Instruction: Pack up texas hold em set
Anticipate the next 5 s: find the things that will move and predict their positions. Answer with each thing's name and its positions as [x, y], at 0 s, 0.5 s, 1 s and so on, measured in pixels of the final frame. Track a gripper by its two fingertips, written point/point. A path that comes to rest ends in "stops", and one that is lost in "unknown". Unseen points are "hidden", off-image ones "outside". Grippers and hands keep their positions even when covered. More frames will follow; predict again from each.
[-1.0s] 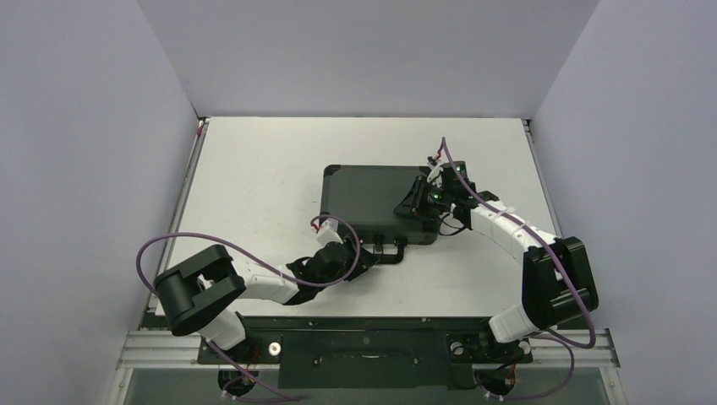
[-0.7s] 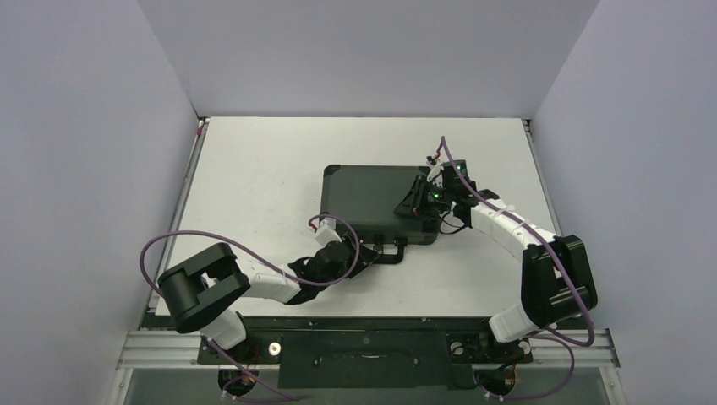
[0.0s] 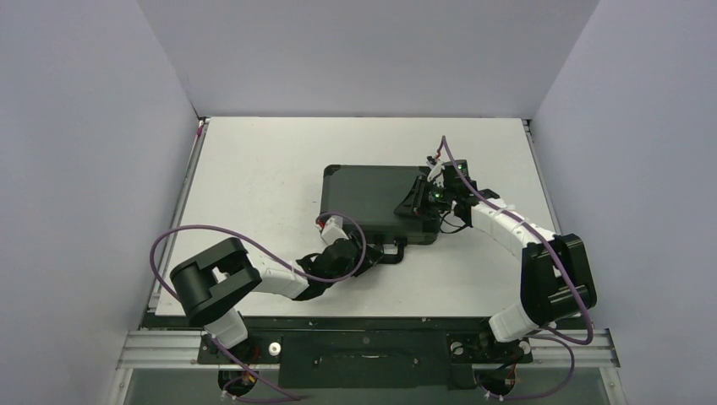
left gripper: [382, 253]/[374, 244] [374, 256]/[369, 246] [375, 256]/[368, 246] [375, 254]/[367, 244] [380, 243]/[372, 233] [378, 228]/[370, 219] [374, 214]/[363, 204] [369, 202]/[356, 191] [379, 226]/[369, 212] [382, 235]/[374, 220] [376, 222]/[365, 210]
right gripper: [394, 211]/[402, 206] [395, 211]/[403, 206] [395, 211]/[403, 206] [395, 211]/[403, 206] [394, 210]/[402, 205] [393, 208]/[401, 202] [393, 208]/[401, 202] [393, 208]/[401, 202] [393, 208]/[401, 202] [400, 212]/[407, 206] [414, 223]/[418, 216]

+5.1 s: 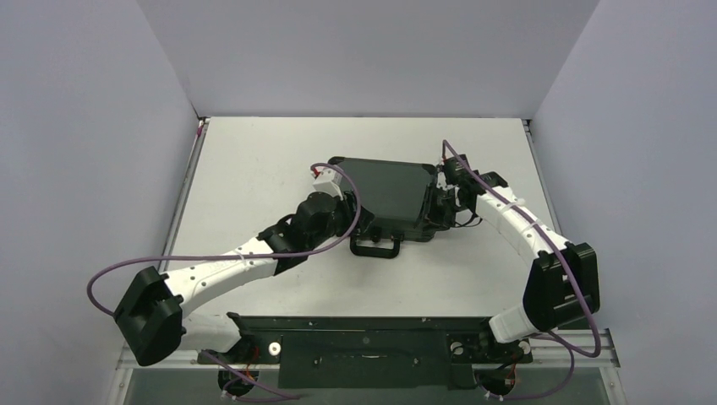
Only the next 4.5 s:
left gripper: [373, 217]/[361, 206] [365, 233]/[360, 222] [369, 245]/[365, 235] [375, 241]/[371, 232] [379, 238]/[374, 229] [371, 228]/[361, 217] [346, 215]/[330, 202] [304, 234]/[287, 229] [282, 247]/[255, 247] [276, 245]/[249, 248]
right gripper: [418, 227]/[421, 219] [424, 231]/[428, 223] [432, 245]/[436, 237] [434, 249]/[439, 240] [437, 252]/[440, 243] [437, 243]/[440, 235] [437, 225]/[440, 217] [456, 229]/[450, 209] [483, 245]/[474, 211] [505, 258]/[505, 222]

